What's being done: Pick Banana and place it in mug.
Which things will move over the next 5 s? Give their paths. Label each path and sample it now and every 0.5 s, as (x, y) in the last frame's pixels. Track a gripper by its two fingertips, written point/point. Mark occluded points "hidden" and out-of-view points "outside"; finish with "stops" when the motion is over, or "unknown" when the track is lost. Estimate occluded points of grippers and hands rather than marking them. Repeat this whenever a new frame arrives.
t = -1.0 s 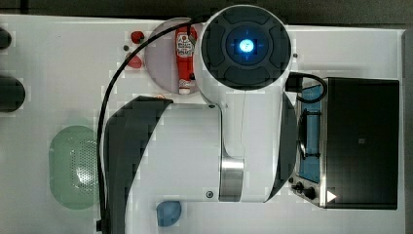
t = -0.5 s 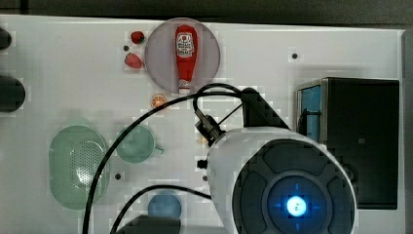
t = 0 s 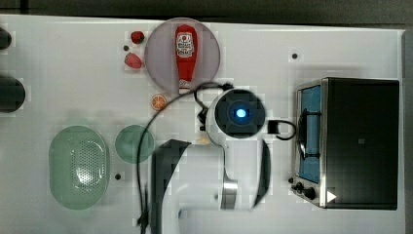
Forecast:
yellow peeled banana: (206, 137) (206, 137) (206, 137) hidden (209, 134) (207, 123) hidden hidden hidden hidden hidden
gripper: (235, 148)/(210, 124) (231, 161)/(206, 151) (231, 138)/(206, 134) (224, 148)/(205, 146) (229, 141)/(217, 139) (225, 136)/(210, 134) (188, 139)/(173, 136) (141, 157)/(125, 153) (133, 163)/(119, 157) (146, 170)/(120, 157) (139, 157)/(112, 143)

